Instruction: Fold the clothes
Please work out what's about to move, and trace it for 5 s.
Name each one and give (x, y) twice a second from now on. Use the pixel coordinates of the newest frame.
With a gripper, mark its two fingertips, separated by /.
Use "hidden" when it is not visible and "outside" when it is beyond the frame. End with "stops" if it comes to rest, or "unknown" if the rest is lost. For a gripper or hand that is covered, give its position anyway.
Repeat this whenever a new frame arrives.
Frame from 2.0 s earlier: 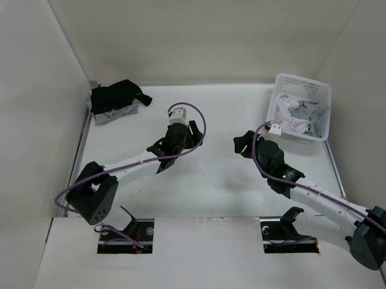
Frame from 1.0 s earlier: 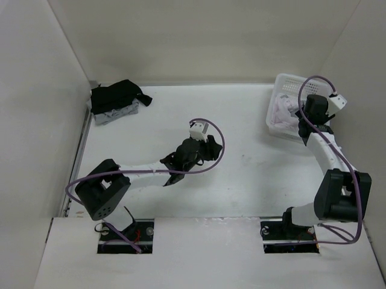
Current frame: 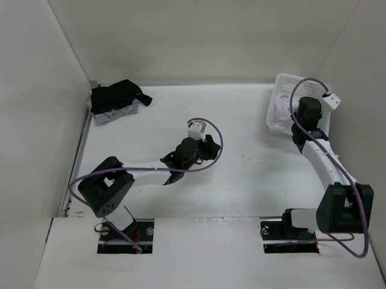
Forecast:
white tank top: (288, 115) (250, 137) (211, 159) (208, 165) (206, 170) (207, 173) (210, 172) (213, 171) (216, 169) (207, 162) (204, 160)
robot's left gripper: (211, 144)/(219, 146) (195, 136)/(203, 135) (164, 128)/(173, 123) (170, 151)/(179, 147) (170, 152)/(179, 148) (191, 148)/(199, 146) (205, 156)/(206, 156) (188, 109)/(189, 109) (158, 131)/(161, 131) (160, 148)/(170, 145) (181, 156)/(191, 155)
robot's right gripper: (303, 111)/(303, 111) (284, 48)/(284, 48) (222, 93)/(222, 93) (196, 145)/(196, 145) (212, 159)/(222, 158) (241, 171)/(253, 175) (238, 167)/(238, 167) (244, 113)/(244, 113) (259, 107)/(259, 107) (203, 82)/(206, 83) (222, 116)/(222, 116)

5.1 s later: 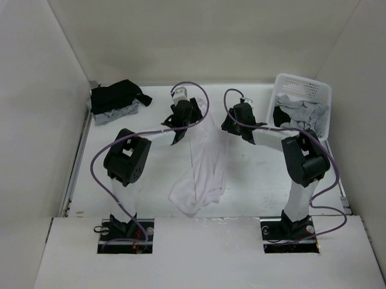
white tank top: (204, 160) (204, 160) (204, 160) (204, 160) (204, 160) (204, 160) (204, 161) (201, 162) (200, 173) (201, 164) (202, 147)
robot's left gripper: (188, 114)/(200, 111) (188, 103)/(195, 102) (189, 106)/(198, 105) (194, 95)/(198, 94) (191, 102)/(201, 101) (196, 104)/(198, 103) (186, 97)/(188, 96) (172, 141)/(174, 140) (190, 169)/(191, 168) (180, 155)/(181, 154) (173, 90)/(174, 90)
robot's right gripper: (222, 126)/(229, 128) (220, 124)/(227, 126) (218, 123)/(225, 126) (218, 124)/(225, 126) (217, 125)/(224, 128) (217, 126)/(224, 128) (215, 113)/(223, 116) (198, 114)/(208, 117) (184, 128)/(196, 128) (196, 146)/(196, 146) (220, 98)/(220, 98)

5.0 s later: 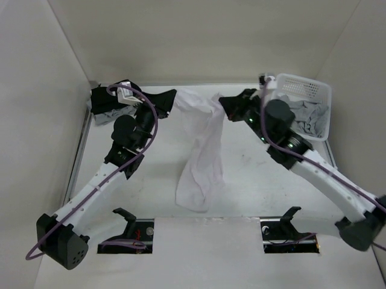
white tank top: (202, 147) (202, 137) (195, 132) (189, 127) (185, 125) (197, 139) (200, 143) (199, 142) (196, 143) (193, 144) (190, 143)
robot's left gripper: (173, 90)/(174, 90) (127, 83)/(129, 83) (146, 62)/(147, 61) (145, 61)/(147, 60) (105, 62)/(107, 63) (151, 72)/(153, 71) (152, 76)/(163, 71) (180, 154)/(186, 153) (187, 155)/(189, 154) (167, 147)/(168, 147) (161, 140)/(166, 138)
robot's right gripper: (220, 98)/(220, 98) (240, 123)/(240, 123) (229, 84)/(229, 84) (216, 94)/(216, 94) (231, 111)/(231, 111) (222, 87)/(222, 87) (226, 102)/(226, 103) (218, 186)/(228, 184) (227, 186)/(228, 186) (238, 175)/(238, 175) (220, 188)/(220, 188)

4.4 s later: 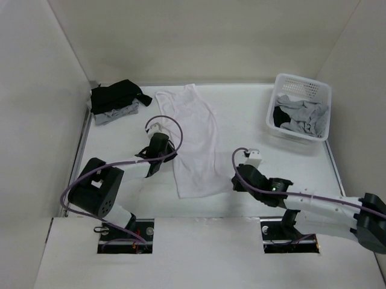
white tank top: (194, 144) (191, 143) (189, 142) (189, 143) (189, 143) (189, 143) (184, 141) (180, 140) (179, 138) (175, 137) (174, 138)
robot's left gripper: (174, 151)/(175, 150) (163, 135)/(164, 135) (162, 158)/(166, 157) (170, 179)/(176, 180) (174, 180)/(179, 180) (175, 178)/(177, 178) (142, 153)/(143, 152) (139, 154)/(141, 153) (138, 148)/(139, 147) stops
robot's right gripper: (233, 179)/(233, 179) (230, 178)/(230, 178) (221, 186)/(221, 186) (226, 178)/(226, 178) (225, 179)/(225, 179) (224, 179)/(224, 179) (185, 189)/(193, 185) (199, 166)/(206, 166) (205, 154)/(205, 154) (203, 149)/(212, 149) (195, 131)/(203, 132)

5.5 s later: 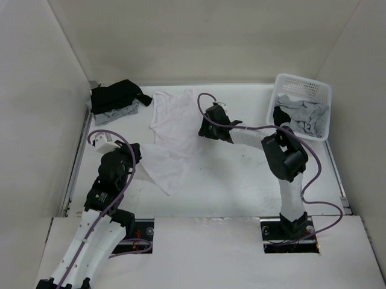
white tank top: (174, 138) (174, 137) (195, 141) (190, 153) (184, 146) (184, 146) (184, 146) (187, 146) (188, 143) (185, 117) (184, 66)
robot's left gripper: (136, 144)/(137, 143) (136, 140)/(137, 139) (113, 125)/(114, 124) (131, 141)/(133, 140) (138, 155)/(139, 154) (140, 153)/(141, 152) (141, 152)/(142, 151) (137, 138)/(138, 137) (81, 101)/(82, 101) (132, 82)/(133, 81) (110, 40)/(112, 38)
robot's right gripper: (200, 133)/(207, 135) (203, 134)/(203, 134) (221, 114)/(221, 114) (206, 109)/(207, 109) (201, 135)/(202, 135) (191, 169)/(197, 169) (191, 167)/(192, 167) (202, 151)/(202, 151) (287, 99)/(287, 99) (228, 78)/(228, 78) (236, 20)/(236, 20)

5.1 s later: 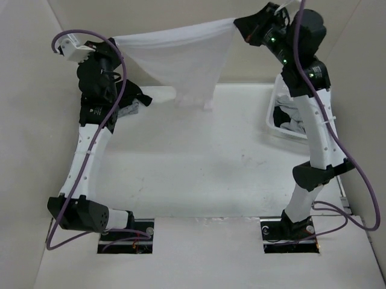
white tank top: (184, 58) (185, 80) (183, 131) (183, 158) (181, 142) (182, 138) (183, 137) (183, 137) (183, 137) (181, 143) (177, 159)
robot's left gripper: (110, 40)/(112, 38) (128, 95)/(129, 94) (129, 166)/(130, 165) (140, 139)/(141, 138) (142, 102)/(144, 101) (142, 106)/(150, 100) (137, 152)/(142, 148) (137, 164)/(142, 158) (141, 159)/(143, 156) (141, 149)/(142, 148) (111, 146)/(112, 146)
robot's right gripper: (236, 20)/(236, 20) (232, 106)/(232, 106) (226, 208)/(226, 208) (230, 155)/(230, 155) (219, 116)/(219, 116) (219, 108)/(227, 112) (214, 159)/(220, 161) (211, 166)/(217, 167) (213, 164)/(214, 165) (217, 163)/(217, 163) (244, 168)/(244, 168)

